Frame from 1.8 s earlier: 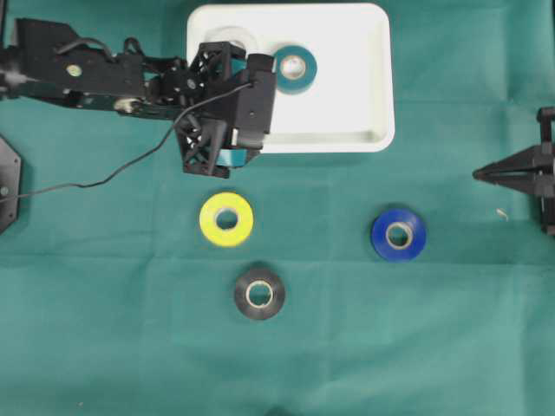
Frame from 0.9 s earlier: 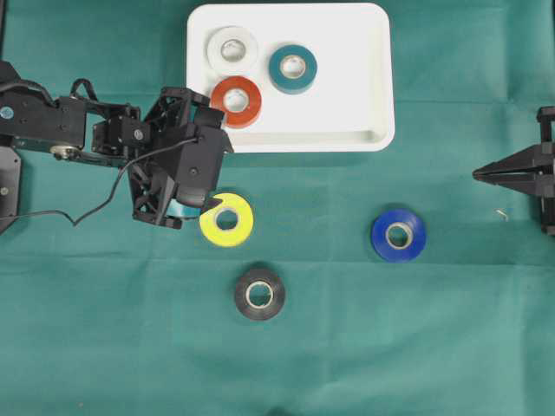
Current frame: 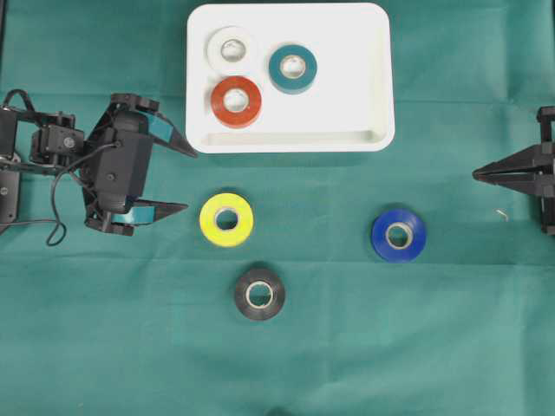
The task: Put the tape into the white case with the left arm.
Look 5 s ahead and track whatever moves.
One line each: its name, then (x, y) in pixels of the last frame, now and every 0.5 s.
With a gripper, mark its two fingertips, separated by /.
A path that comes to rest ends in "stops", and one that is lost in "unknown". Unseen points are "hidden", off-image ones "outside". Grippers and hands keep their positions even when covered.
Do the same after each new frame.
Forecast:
yellow tape roll: (226, 219) (226, 219) (226, 219) (226, 219) (226, 219) (226, 219) (227, 219) (235, 216) (277, 143) (302, 119) (328, 95)
robot's left gripper: (195, 152)/(183, 210) (196, 160)/(184, 216) (220, 172)/(206, 226) (236, 180)/(221, 231) (242, 178)/(227, 222) (242, 196)/(237, 209) (241, 196)/(237, 210) (248, 191)/(243, 206) (288, 118)/(284, 133) (326, 59)/(323, 75) (337, 53)/(335, 70)

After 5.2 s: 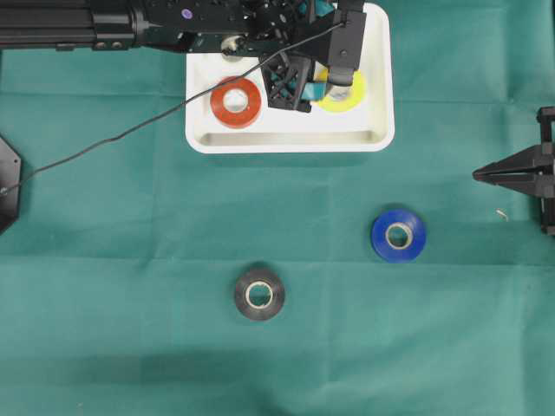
robot's left gripper: (339, 37)/(333, 86) (343, 40)/(334, 98) (330, 65)/(320, 124) (285, 97)/(278, 160) (220, 112)/(218, 176) (189, 139)/(181, 204) (188, 139)/(181, 204) (214, 155)/(204, 220) (290, 179)/(279, 242) (350, 207)/(337, 267) (388, 220)/(376, 277)

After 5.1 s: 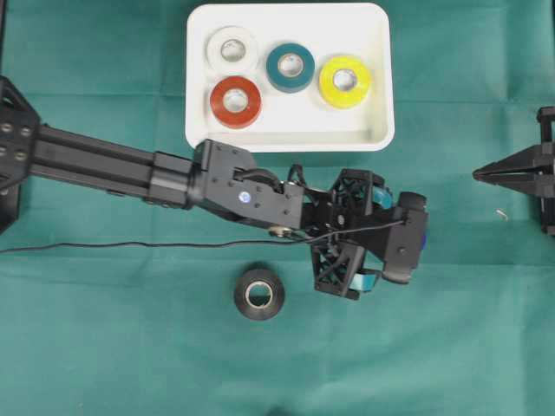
blue tape roll: (398, 235) (398, 235) (398, 235) (398, 235) (399, 235) (397, 226) (371, 185) (320, 128) (285, 89) (287, 91) (291, 113)
robot's left gripper: (395, 221)/(382, 278) (406, 225)/(394, 280) (404, 228)/(393, 279) (396, 248)/(393, 261) (398, 248)/(395, 262) (407, 246)/(402, 261) (385, 208)/(381, 224) (330, 137)/(328, 153) (289, 104)/(289, 118) (290, 103)/(290, 118) (290, 84)/(291, 141)

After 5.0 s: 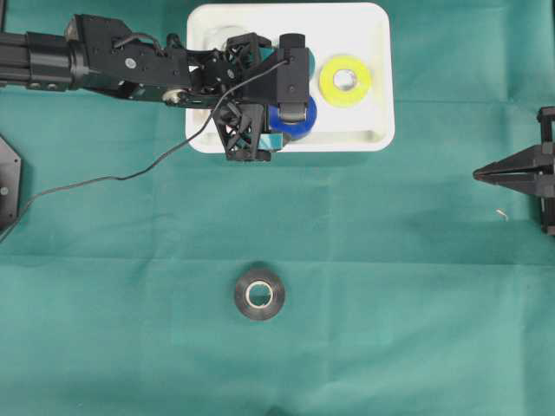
robot's left gripper: (290, 84)/(291, 140) (276, 85)/(276, 143) (233, 111)/(230, 174) (192, 122)/(187, 187) (179, 134)/(172, 200) (197, 172)/(186, 235) (219, 207)/(203, 268) (252, 227)/(236, 284) (266, 239)/(251, 293) (277, 244)/(262, 297) (271, 266)/(267, 280)

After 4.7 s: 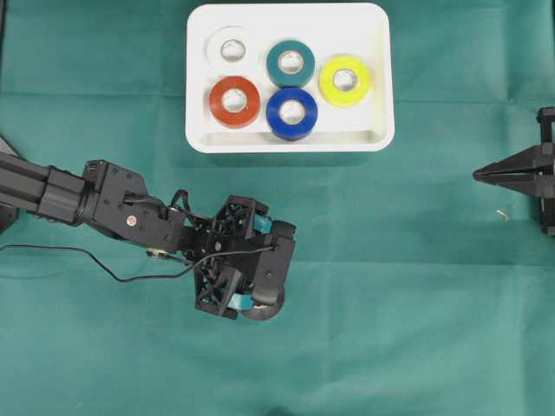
black tape roll: (259, 294) (259, 285) (268, 263) (289, 211) (323, 141) (338, 121) (348, 115) stops
robot's left gripper: (277, 247)/(263, 295) (272, 264)/(268, 278) (276, 252)/(270, 267) (304, 183)/(300, 198) (336, 117)/(333, 132) (355, 88)/(352, 103) (356, 76)/(348, 117) (350, 79)/(339, 135) (305, 109)/(294, 170) (246, 120)/(241, 185) (207, 121)/(202, 186)

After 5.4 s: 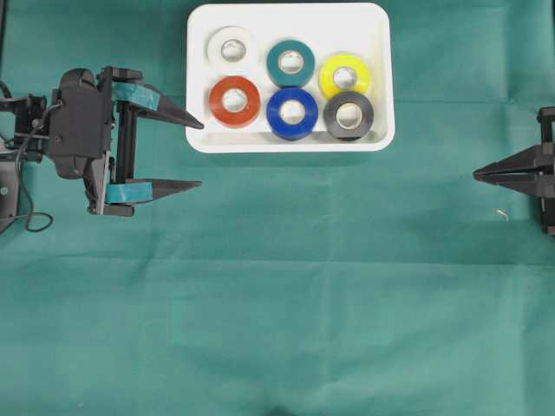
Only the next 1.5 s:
robot's left gripper: (199, 121)/(196, 186) (180, 117)/(176, 183) (117, 118)/(114, 184) (90, 127)/(87, 190)

